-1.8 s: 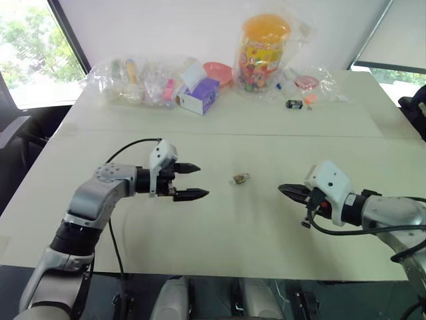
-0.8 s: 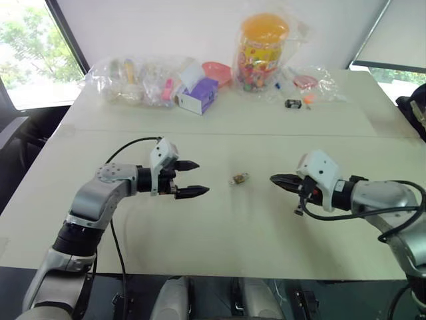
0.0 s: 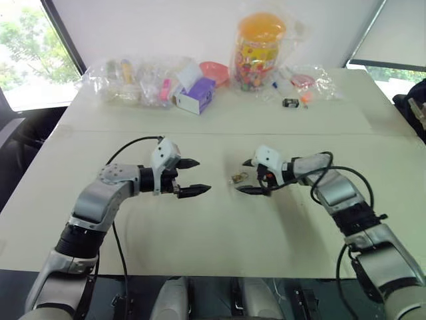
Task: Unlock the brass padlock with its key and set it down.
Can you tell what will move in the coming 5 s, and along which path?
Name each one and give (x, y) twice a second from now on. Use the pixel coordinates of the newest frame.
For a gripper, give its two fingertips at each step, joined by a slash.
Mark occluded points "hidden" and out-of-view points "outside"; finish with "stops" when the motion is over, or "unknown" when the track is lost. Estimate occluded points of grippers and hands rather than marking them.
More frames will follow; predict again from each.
brass padlock: (240, 177) (237, 177) (241, 181) (238, 169) (237, 169) (236, 168) (234, 165) (234, 163) (234, 163) (234, 161) (234, 156)
small silver key: (231, 181) (228, 181) (231, 181) (226, 170) (225, 170) (224, 170) (223, 167) (222, 165) (222, 165) (222, 161) (223, 155)
left gripper: (200, 163)/(212, 187) (198, 164)/(210, 188) (205, 161)/(217, 183) (214, 157)/(224, 175) (218, 162)/(224, 170) (222, 167)/(225, 167) (221, 162)/(227, 169) (221, 161)/(227, 166) (222, 163)/(225, 161) (222, 160)/(225, 159) (223, 154)/(225, 153)
right gripper: (242, 164)/(235, 188) (234, 168)/(232, 185) (240, 176)/(238, 185) (236, 163)/(236, 175) (235, 162)/(235, 175) (234, 161)/(234, 174) (232, 158)/(233, 171) (232, 156)/(233, 169) (232, 157)/(233, 169) (232, 155)/(232, 167) (233, 150)/(230, 162)

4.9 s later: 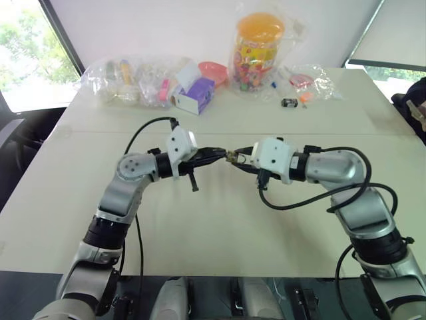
brass padlock: (235, 157) (232, 153) (232, 151) (232, 152) (232, 153) (232, 155) (230, 157) (228, 160) (226, 158) stops
small silver key: (224, 155) (219, 152) (219, 151) (220, 152) (219, 153) (219, 154) (217, 157) (215, 159) (214, 157) (213, 155) (213, 153)
left gripper: (224, 154)/(226, 153) (219, 153)/(222, 154) (214, 151)/(218, 154) (216, 150)/(220, 151) (221, 151)/(225, 149) (225, 153)/(230, 151) (223, 156)/(228, 153) (221, 159)/(226, 156) (219, 157)/(224, 153) stops
right gripper: (234, 151)/(231, 163) (231, 146)/(228, 159) (230, 144)/(228, 157) (231, 145)/(229, 158) (230, 146)/(228, 159) (229, 147)/(228, 160) (227, 150)/(227, 163) (237, 134)/(231, 166) (237, 140)/(237, 149) (236, 150)/(237, 153) (235, 161)/(234, 163)

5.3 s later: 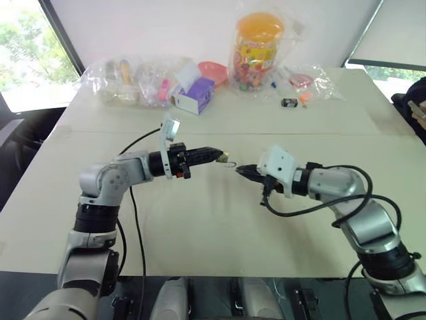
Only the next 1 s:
brass padlock: (224, 159) (238, 179) (236, 179)
small silver key: (213, 155) (229, 175) (227, 179)
left gripper: (219, 156)/(224, 153) (235, 177)/(238, 173) (234, 180)/(238, 178)
right gripper: (236, 167)/(236, 171) (257, 167)/(258, 169) (256, 167)/(258, 169)

